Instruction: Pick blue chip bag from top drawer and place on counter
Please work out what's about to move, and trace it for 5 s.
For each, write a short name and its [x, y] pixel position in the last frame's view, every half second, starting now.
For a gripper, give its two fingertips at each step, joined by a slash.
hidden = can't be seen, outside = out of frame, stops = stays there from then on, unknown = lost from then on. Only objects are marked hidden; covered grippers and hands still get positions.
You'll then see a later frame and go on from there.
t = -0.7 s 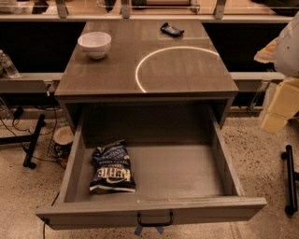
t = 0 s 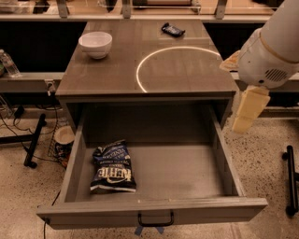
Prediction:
blue chip bag: [113, 168] [113, 168] [113, 168] [113, 168] [113, 168] [113, 168] [112, 167] [111, 165] [117, 155] [123, 146] [125, 141]
robot gripper: [221, 67]/[237, 131] [182, 82]/[200, 143] [143, 98]/[164, 155] [127, 110]/[148, 165] [107, 127]/[125, 179] [96, 137]/[113, 187] [96, 149]/[108, 186] [100, 159]/[106, 180] [108, 150]/[112, 165] [116, 139]/[119, 152] [119, 134]/[121, 147]

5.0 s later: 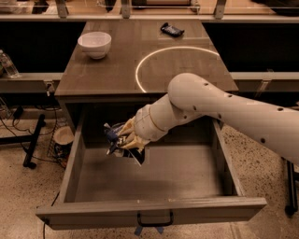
blue chip bag: [125, 141] [122, 117] [120, 93] [122, 54] [139, 40] [166, 32] [177, 34] [179, 41] [181, 48] [182, 57] [182, 57]
robot gripper: [119, 134]/[121, 147] [116, 109]/[118, 123] [113, 84]/[116, 98] [113, 44]/[114, 61] [130, 29]/[133, 45] [160, 25]/[162, 39] [172, 27]/[173, 41] [175, 34]/[176, 47] [178, 40]/[179, 53] [186, 17]/[182, 68] [203, 5]/[193, 60]

